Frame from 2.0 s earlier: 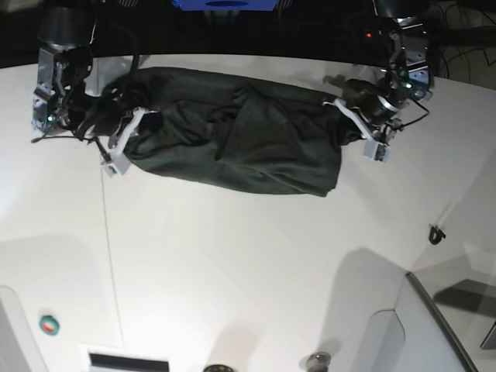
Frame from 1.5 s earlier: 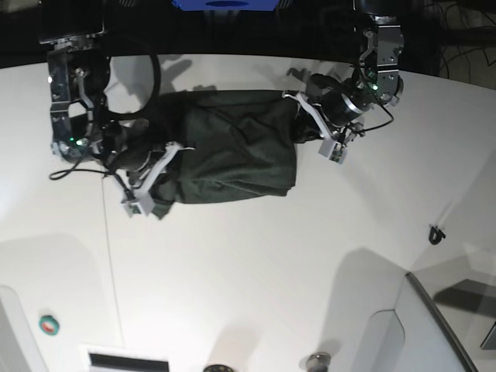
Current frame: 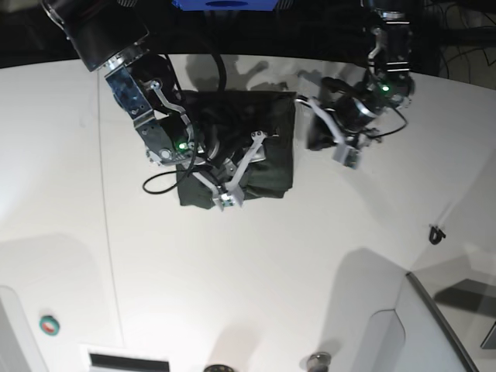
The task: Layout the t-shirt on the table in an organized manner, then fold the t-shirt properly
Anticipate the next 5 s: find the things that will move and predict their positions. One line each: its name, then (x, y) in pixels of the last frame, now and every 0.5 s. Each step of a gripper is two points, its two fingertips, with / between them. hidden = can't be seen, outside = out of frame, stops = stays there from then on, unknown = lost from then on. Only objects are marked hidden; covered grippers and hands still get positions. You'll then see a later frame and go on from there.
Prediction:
dark green t-shirt: (235, 146) (237, 145) (237, 144) (236, 143) (236, 143) (236, 143) (242, 138) (257, 126) (263, 135) (245, 152) (239, 149)
robot's left gripper: (312, 148)/(312, 148) (390, 119)/(390, 119) (394, 119)/(394, 119) (401, 118)/(401, 118) (364, 140)/(341, 133) (315, 139)/(286, 133) (274, 147)/(264, 146) (301, 144)/(298, 141) (278, 165)/(277, 160) (239, 186)/(239, 181) (226, 179)/(227, 174)
robot's right gripper: (267, 150)/(241, 156) (308, 139)/(283, 151) (324, 135)/(299, 150) (235, 150)/(235, 150) (180, 203)/(142, 204) (155, 199)/(110, 197) (155, 195)/(110, 194) (130, 193)/(87, 188) (134, 187)/(91, 182) (133, 175)/(91, 170) (133, 173)/(91, 169)

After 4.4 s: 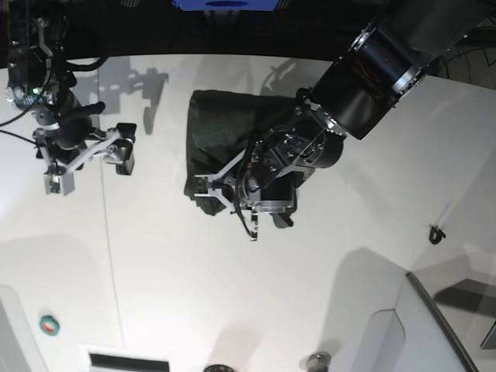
dark green t-shirt: (246, 153) (240, 150) (234, 147) (229, 145) stops
robot's left gripper: (245, 186)/(245, 181) (228, 179)/(228, 175) (226, 200)/(230, 166) (221, 224)/(227, 183) (242, 227)/(246, 190) (293, 145)/(293, 145) (294, 104)/(294, 104) (326, 120)/(326, 120) (362, 16)/(362, 16) outside outside
robot's right gripper: (133, 175)/(91, 171) (133, 173)/(91, 169) (133, 173)/(91, 169) (134, 173)/(91, 169) (135, 174)/(93, 170) (194, 148)/(193, 148) (198, 113)/(198, 113) (173, 132)/(173, 132) (125, 20)/(124, 20) outside (101, 16)/(101, 16)

